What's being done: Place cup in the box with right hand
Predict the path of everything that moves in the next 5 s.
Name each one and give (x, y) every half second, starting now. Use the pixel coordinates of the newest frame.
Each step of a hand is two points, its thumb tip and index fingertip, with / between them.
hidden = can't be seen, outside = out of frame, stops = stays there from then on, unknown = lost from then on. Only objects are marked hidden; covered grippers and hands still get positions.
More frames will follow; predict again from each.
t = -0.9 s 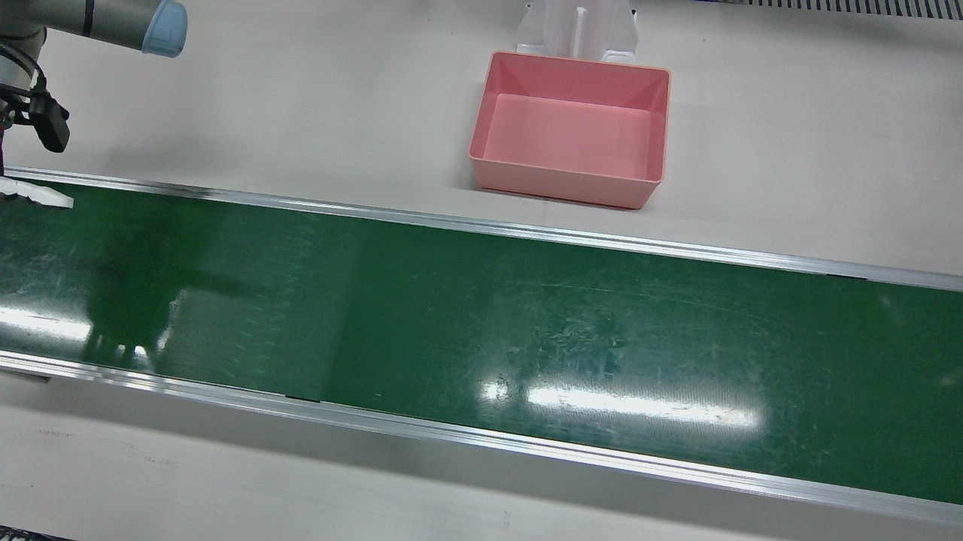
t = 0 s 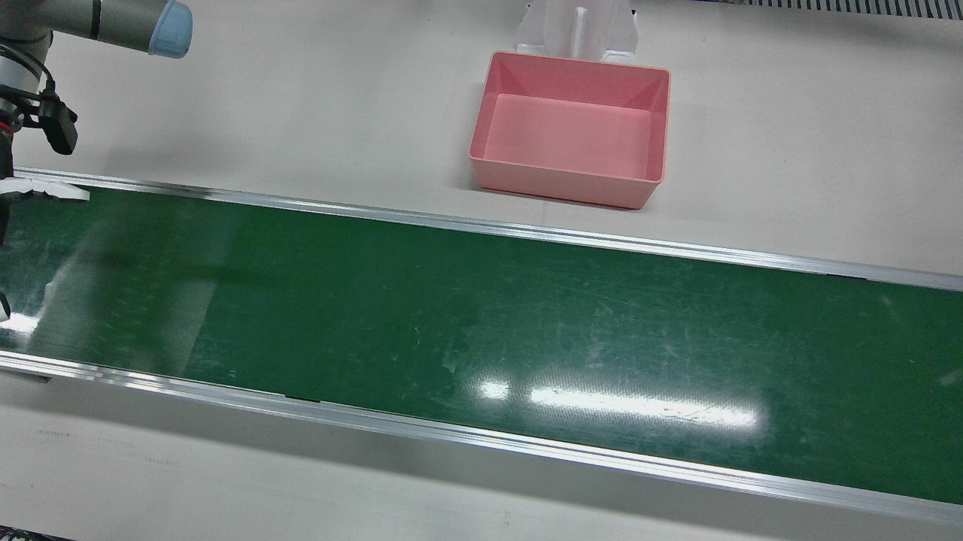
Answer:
blue plastic cup: hidden hidden hidden (795, 355) (691, 340) (587, 325) (488, 311) (395, 298) (302, 286) (224, 274) (161, 261)
white five-fingered robot hand: (89, 195)/(8, 317) (96, 194)/(20, 318) (103, 193)/(32, 318) (110, 193)/(44, 319) (114, 196)/(47, 319) (118, 199)/(51, 320) (125, 208)/(59, 322) (136, 226)/(76, 326) (150, 214)/(93, 321) (160, 215)/(112, 313) (168, 232)/(133, 301)

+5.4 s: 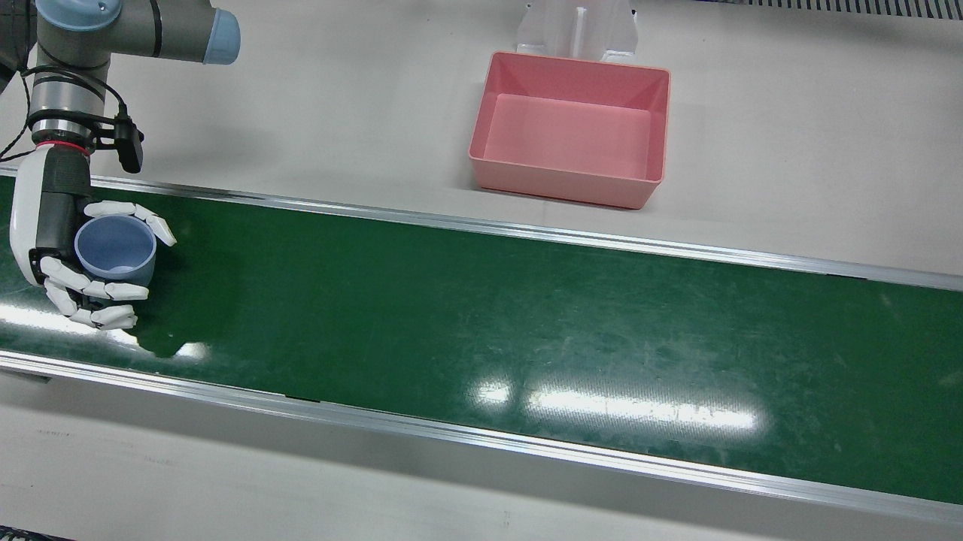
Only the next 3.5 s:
blue plastic cup: (117, 252) (130, 202) (260, 138) (424, 70) (528, 37) (523, 68) (519, 99) (516, 117)
white five-fingered robot hand: (173, 243)/(147, 293) (183, 201)/(164, 240) (304, 132)/(300, 168) (455, 56)/(469, 92) (554, 7)/(581, 48) (557, 11)/(585, 66) (559, 15)/(589, 83) (560, 17)/(591, 93)

